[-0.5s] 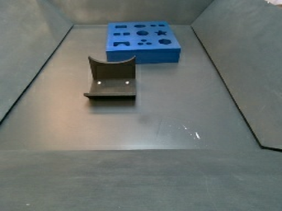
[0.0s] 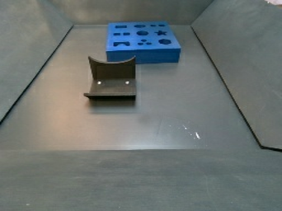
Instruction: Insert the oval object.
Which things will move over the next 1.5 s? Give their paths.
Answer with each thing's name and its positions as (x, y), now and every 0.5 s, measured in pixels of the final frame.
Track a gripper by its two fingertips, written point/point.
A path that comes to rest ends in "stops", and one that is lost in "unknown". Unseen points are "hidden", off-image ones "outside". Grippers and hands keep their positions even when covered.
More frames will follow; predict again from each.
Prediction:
light blue oval peg: hidden hidden (141, 11) (141, 21)
robot gripper: outside outside (133, 10)/(148, 10) (134, 20)/(148, 20)

